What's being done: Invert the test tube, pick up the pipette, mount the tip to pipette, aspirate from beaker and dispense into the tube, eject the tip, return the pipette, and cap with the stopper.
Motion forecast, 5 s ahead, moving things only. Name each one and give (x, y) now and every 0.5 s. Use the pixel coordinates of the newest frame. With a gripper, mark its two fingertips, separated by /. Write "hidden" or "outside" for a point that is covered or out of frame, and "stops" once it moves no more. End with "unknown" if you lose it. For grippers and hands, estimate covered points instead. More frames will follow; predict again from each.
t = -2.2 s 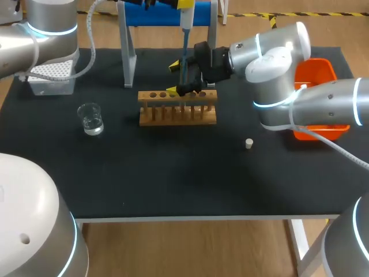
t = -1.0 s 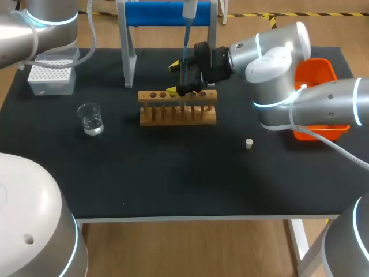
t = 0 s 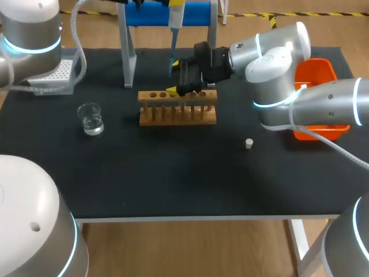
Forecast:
white and blue pipette: (177, 10) (178, 16) (181, 23) (185, 39) (188, 52) (189, 59) stops
translucent blue pipette tip: (171, 67) (173, 73) (176, 80) (181, 94) (185, 106) (186, 112) stops
robot's left gripper: outside outside/(188, 6) (187, 4)/(189, 10) (192, 24)/(194, 31) (194, 37)/(196, 44) (194, 44)/(197, 51) stops
robot's right gripper: (166, 91)/(168, 71) (166, 91)/(168, 71) (166, 91)/(168, 71) (166, 91)/(168, 71) (166, 91)/(168, 71) (166, 91)/(168, 71) (168, 89)/(170, 68) (188, 89)/(189, 66) (210, 90)/(209, 66) (215, 88)/(212, 62) (199, 85)/(197, 59)

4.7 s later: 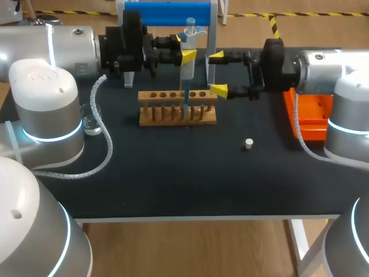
white and blue pipette: (188, 59) (188, 59) (188, 59) (188, 59) (188, 59) (188, 59) (188, 59) (190, 59) (197, 59) (235, 51) (246, 49)
translucent blue pipette tip: (186, 112) (186, 112) (186, 112) (186, 112) (186, 112) (186, 112) (185, 112) (188, 111) (194, 109) (228, 100) (239, 97)
robot's left gripper: (194, 44)/(196, 51) (194, 44)/(196, 51) (194, 44)/(196, 51) (194, 44)/(196, 51) (194, 44)/(196, 51) (194, 44)/(196, 51) (194, 44)/(196, 51) (193, 44)/(196, 51) (190, 36)/(199, 60) stops
robot's right gripper: (208, 87)/(206, 61) (194, 82)/(194, 57) (184, 74)/(184, 50) (178, 72)/(178, 49) (174, 69)/(173, 51) (174, 68)/(172, 55) (175, 67)/(173, 57) (174, 65)/(172, 58) (184, 65)/(182, 57) (224, 57)/(221, 50) (239, 54)/(236, 47)

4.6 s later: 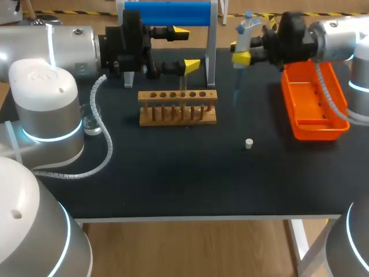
white and blue pipette: (242, 50) (247, 49) (252, 48) (292, 38) (327, 30) (340, 32) (345, 36) stops
translucent blue pipette tip: (235, 98) (240, 97) (245, 96) (276, 87) (307, 78) (317, 81) (322, 85) stops
robot's left gripper: (190, 35)/(199, 60) (190, 35)/(199, 60) (190, 35)/(199, 60) (190, 35)/(199, 60) (190, 35)/(199, 60) (190, 35)/(199, 60) (190, 35)/(199, 60) (190, 35)/(199, 60) (190, 32)/(200, 57) (216, 6)/(230, 29) outside/(272, 19)
robot's right gripper: (231, 56)/(228, 49) (239, 54)/(236, 47) (241, 54)/(239, 47) (282, 42)/(279, 35) (313, 36)/(311, 30) (328, 37)/(325, 30) (335, 40)/(332, 34) stops

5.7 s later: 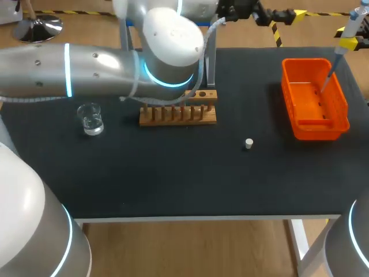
translucent blue pipette tip: (325, 85) (325, 85) (325, 85) (325, 85) (325, 85) (325, 85) (325, 85) (326, 86) (327, 88) (318, 94) (309, 86)
robot's left gripper: outside/(305, 12) outside/(333, 5) outside/(348, 1) outside (354, 1)/(354, 1) (357, 3)/(357, 3) (359, 6)/(359, 6) (358, 7)/(358, 7) (356, 11)/(356, 11) (354, 16)/(354, 16) (353, 8)/(353, 8)

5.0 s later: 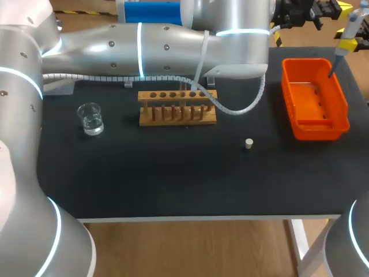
white and blue pipette: (348, 38) (348, 37) (348, 36) (348, 36) (348, 36) (348, 36) (348, 36) (346, 37) (336, 43) (304, 54) (268, 62)
robot's left gripper: (353, 8)/(353, 8) outside outside/(329, 14) (284, 8)/(296, 32) (250, 26)/(261, 51) (227, 37)/(237, 62) (219, 37)/(228, 62) stops
robot's right gripper: (337, 42)/(334, 36) (338, 41)/(334, 35) (338, 41)/(334, 35) (338, 41)/(334, 35) (338, 41)/(334, 35) (338, 41)/(334, 35) (338, 41)/(334, 35) (338, 41)/(334, 35) (329, 47)/(325, 41) (293, 60)/(289, 53) (254, 70)/(251, 63)

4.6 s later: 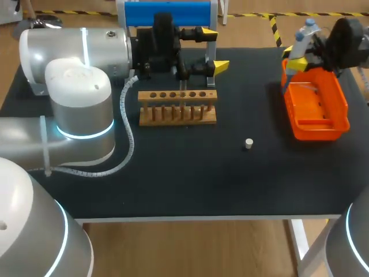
white and blue pipette: (296, 56) (261, 63) (242, 63) (227, 61) (217, 60) (214, 58) (214, 57) (215, 57) (216, 59) stops
robot's left gripper: (219, 36)/(229, 61) (219, 36)/(229, 61) (219, 36)/(229, 61) (219, 36)/(229, 61) (219, 36)/(229, 61) (219, 38)/(228, 60) (221, 41)/(226, 56) (221, 44)/(224, 51) stops
robot's right gripper: (285, 63)/(281, 56) (249, 70)/(245, 63) (228, 71)/(226, 63) (214, 67)/(212, 60) (203, 66)/(202, 59) (199, 63)/(198, 56) (200, 62)/(200, 55) (201, 64)/(201, 56) (203, 70)/(200, 51) (233, 73)/(227, 48) (240, 53)/(242, 34)

